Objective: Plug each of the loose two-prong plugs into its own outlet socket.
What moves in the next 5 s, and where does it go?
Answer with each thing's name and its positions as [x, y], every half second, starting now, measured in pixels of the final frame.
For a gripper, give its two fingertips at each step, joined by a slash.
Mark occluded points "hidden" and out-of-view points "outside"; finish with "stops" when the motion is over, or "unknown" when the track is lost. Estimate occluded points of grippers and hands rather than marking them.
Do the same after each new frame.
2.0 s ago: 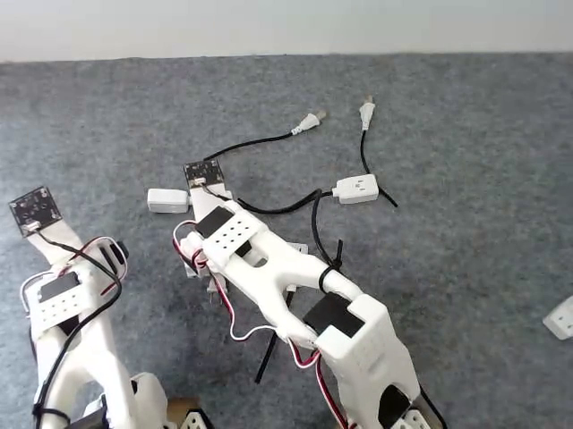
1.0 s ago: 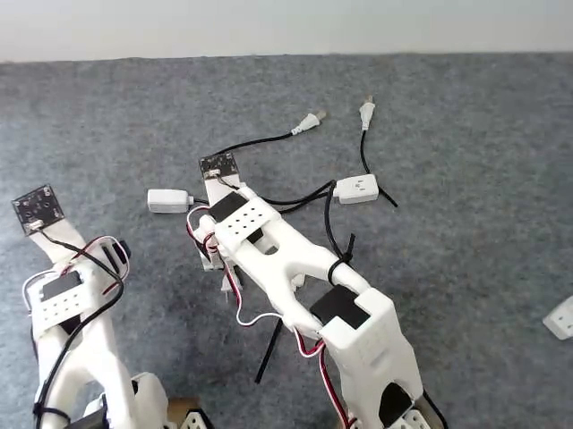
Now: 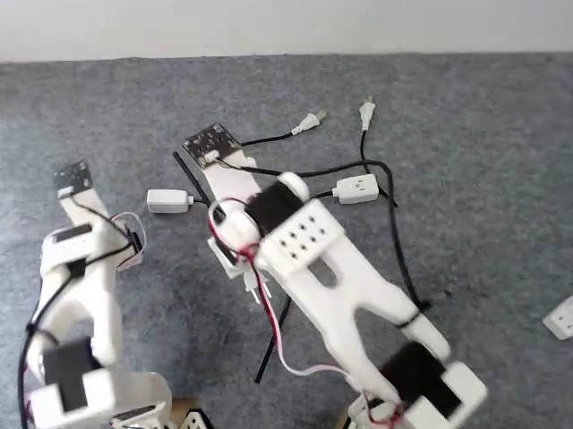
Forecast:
white two-prong plug with black cord: [220, 228] [217, 234] [213, 240] [218, 234] [223, 227] [237, 215] [261, 194] [284, 177] [312, 182] [314, 188] [312, 186]
left gripper: [112, 246]/[125, 240] [145, 234]/[158, 231] [177, 222]/[192, 222] [181, 216]/[195, 217] [184, 211]/[198, 212] [177, 207]/[192, 207] [160, 206]/[174, 203] [155, 208]/[170, 204] [160, 214]/[175, 210] stops
right gripper: [240, 276]/[259, 266] [240, 285]/[259, 273] [239, 293]/[259, 281] [244, 285]/[263, 272] [248, 277]/[267, 264] [255, 264]/[275, 254] [264, 245]/[285, 240] [277, 233]/[298, 232] [299, 237]/[320, 239] stops

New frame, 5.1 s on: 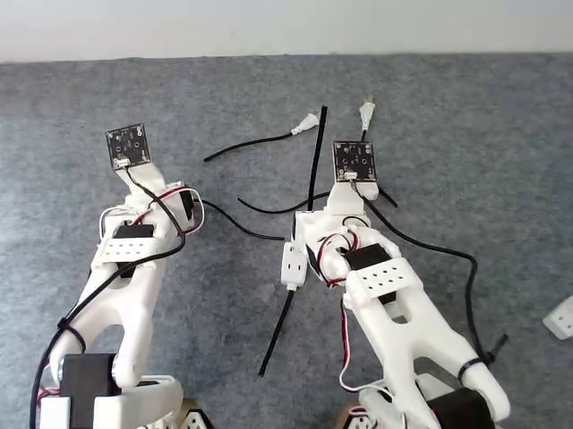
white two-prong plug with black cord: [312, 186] [306, 187] [304, 185] [296, 190] [276, 204] [257, 217] [249, 228] [259, 234] [275, 232] [314, 201] [350, 198]
white outlet socket with straight black cord: [290, 286] [288, 287] [283, 296] stops
left gripper: [161, 215]/[176, 211] [161, 215]/[176, 211] [161, 217]/[176, 213] [166, 216]/[180, 212] [178, 213]/[193, 212] [191, 210]/[205, 211] [198, 211]/[213, 214] [199, 219]/[213, 223] [199, 230]/[213, 233] [201, 255]/[215, 252] [236, 274]/[251, 274]
right gripper: [298, 240]/[318, 242] [293, 243]/[312, 244] [292, 244]/[312, 244] [288, 249]/[308, 248] [279, 262]/[298, 257] [269, 275]/[289, 267] [265, 283]/[285, 273] [270, 283]/[290, 274] [278, 276]/[298, 270] [302, 247]/[323, 248] [333, 242]/[354, 245]

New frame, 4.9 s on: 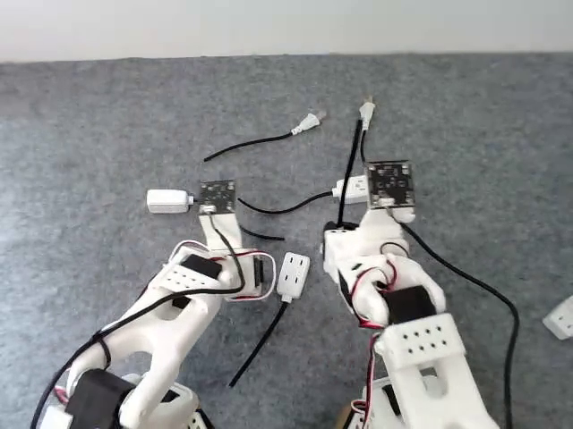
white two-prong plug with black cord: [343, 198] [376, 198] [377, 198] [379, 198] [380, 197] [380, 197] [379, 197] [360, 200] [326, 201] [317, 198] [317, 193]
white outlet socket with straight black cord: [283, 298] [283, 298] [292, 290] [302, 282] [306, 277] stops
left gripper: [228, 273]/[243, 272] [268, 281]/[283, 282] [279, 270]/[299, 270] [290, 259]/[315, 258] [296, 252]/[330, 252] [295, 250]/[344, 253] [289, 256]/[346, 263] [243, 259]/[301, 257] [210, 265]/[275, 256] stops
right gripper: [327, 242]/[348, 245] [356, 239]/[378, 244] [358, 238]/[379, 244] [359, 238]/[381, 243] [360, 238]/[381, 243] [360, 237]/[381, 242] [360, 237]/[381, 242] [344, 232]/[365, 236] [313, 225]/[335, 229] [305, 229]/[327, 229] [305, 226]/[327, 226]

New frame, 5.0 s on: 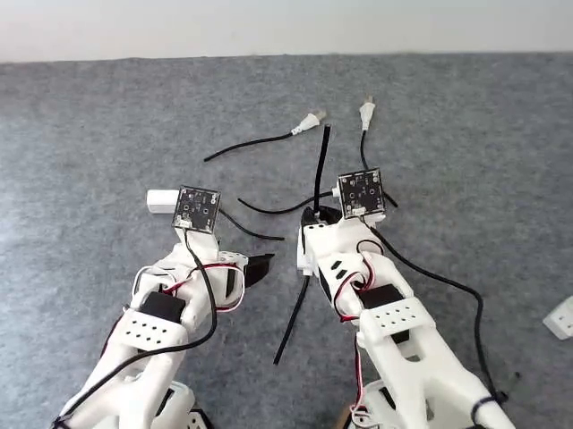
white two-prong plug with black cord: [317, 193] [316, 190] [320, 189] [319, 189] [317, 185] [320, 188] [320, 198] [319, 213] [309, 213] [310, 212] [304, 213]
right gripper: [305, 226]/[327, 226] [306, 223]/[328, 223] [309, 223]/[330, 223] [309, 222]/[330, 222] [307, 222]/[328, 222] [309, 224]/[329, 224] [308, 233]/[329, 233] [307, 245]/[328, 244] [303, 248]/[324, 245] [303, 249]/[324, 246] [299, 252]/[322, 247]

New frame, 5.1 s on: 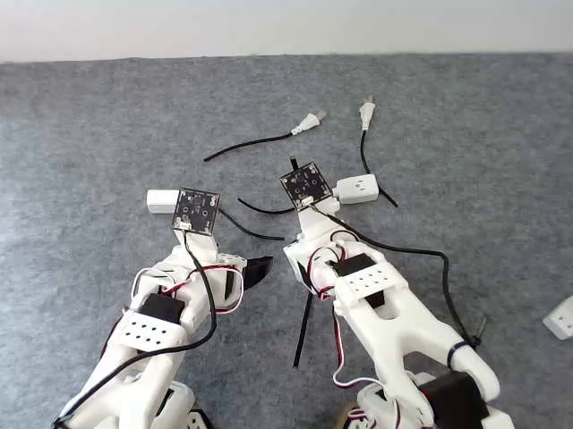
white two-prong plug with black cord: [303, 214] [306, 211] [321, 184] [324, 178] [324, 178] [323, 178] [322, 178] [335, 178] [426, 193] [567, 264] hidden
white outlet socket with straight black cord: [311, 280] [303, 277] [292, 238] [289, 229] [289, 229] [288, 230] [286, 231] [296, 232] [374, 239] [508, 276] [507, 294]
left gripper: [209, 266]/[273, 256] [209, 266]/[273, 256] [209, 266]/[273, 256] [207, 251]/[268, 248] [203, 231]/[262, 238] [202, 227]/[260, 236] [202, 227]/[259, 236] [200, 225]/[257, 233] [192, 218]/[250, 223] stops
right gripper: [298, 252]/[321, 248] [303, 249]/[330, 245] [375, 244]/[404, 242] [371, 236]/[398, 235] [343, 228]/[369, 227] [329, 223]/[352, 222] [319, 219]/[340, 218] [324, 215]/[343, 215] [411, 225]/[428, 230] [545, 279]/[558, 293] [539, 300]/[551, 314]

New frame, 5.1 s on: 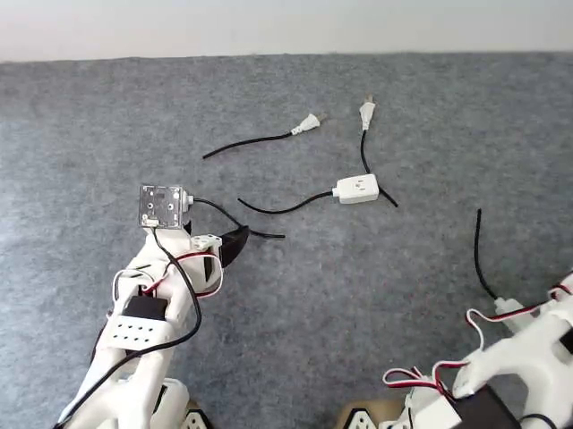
white outlet socket with straight black cord: [507, 298] [499, 296] [492, 295] stops
left gripper: [191, 221]/[249, 226] [227, 220]/[274, 233] [262, 219]/[300, 240] [267, 211]/[293, 234] [250, 197]/[266, 219] [247, 192]/[253, 208] [246, 185]/[248, 203] [242, 183]/[244, 205] [241, 193]/[244, 222] [239, 197]/[243, 230] [236, 194]/[239, 222]
right gripper: [538, 304]/[550, 318] [515, 303]/[531, 317] [492, 302]/[512, 316] [481, 300]/[503, 314] [478, 299]/[500, 313] [475, 298]/[497, 311] [471, 298]/[493, 310] stops

